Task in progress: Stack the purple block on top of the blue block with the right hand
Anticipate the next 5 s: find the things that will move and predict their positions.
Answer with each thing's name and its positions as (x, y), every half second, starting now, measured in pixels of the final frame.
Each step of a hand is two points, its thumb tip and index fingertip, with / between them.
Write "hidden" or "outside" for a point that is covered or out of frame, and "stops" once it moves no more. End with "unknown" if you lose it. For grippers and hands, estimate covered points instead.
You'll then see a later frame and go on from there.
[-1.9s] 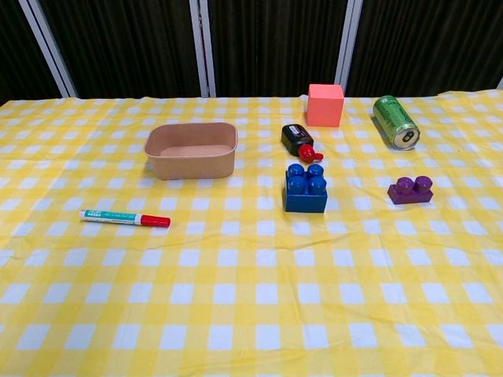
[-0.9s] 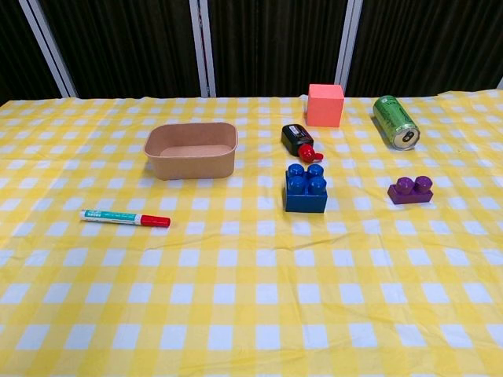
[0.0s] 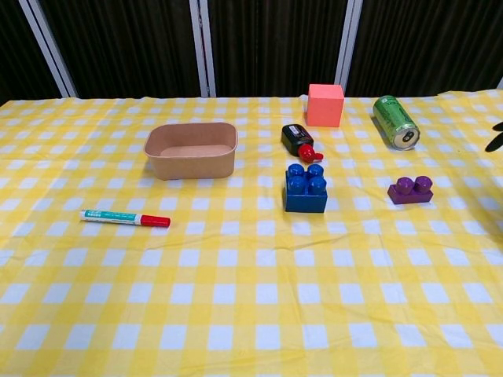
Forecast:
five-fingered robot hand: (501, 187)/(487, 150) (470, 199)/(449, 165) (442, 204)/(418, 173) (423, 201)/(402, 176) (418, 200)/(399, 178) (415, 201)/(400, 179) (416, 199)/(401, 179) (415, 198)/(402, 181) (411, 199)/(401, 182) (410, 196)/(402, 181) (402, 191)/(395, 176)

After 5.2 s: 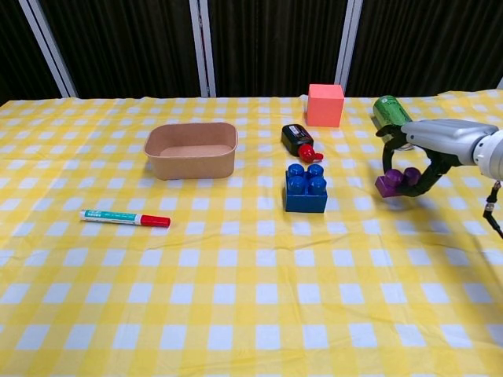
purple block: (399, 183) (374, 167) (346, 173) (326, 168) (312, 174) (307, 178) (314, 178) (323, 180) (323, 181) stops
blue block: (306, 189) (306, 189) (306, 189) (306, 189) (305, 190) (305, 189) (310, 188) (317, 188) stops
five-fingered robot hand: (396, 188)/(389, 174) (370, 173)/(365, 158) (341, 177)/(337, 162) (323, 174)/(318, 157) (310, 181)/(303, 162) (303, 186)/(297, 167) (311, 185)/(305, 168) (322, 187)/(313, 169) (325, 190)/(314, 170) (328, 191)/(317, 170) (333, 193)/(321, 170)

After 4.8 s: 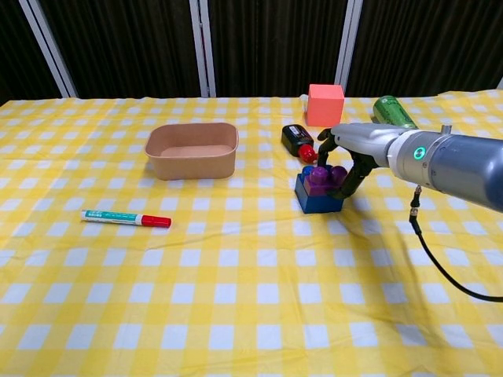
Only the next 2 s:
five-fingered robot hand: (330, 193)/(321, 170) (336, 192)/(321, 170) (357, 162)/(330, 136) (416, 163)/(383, 106) outside

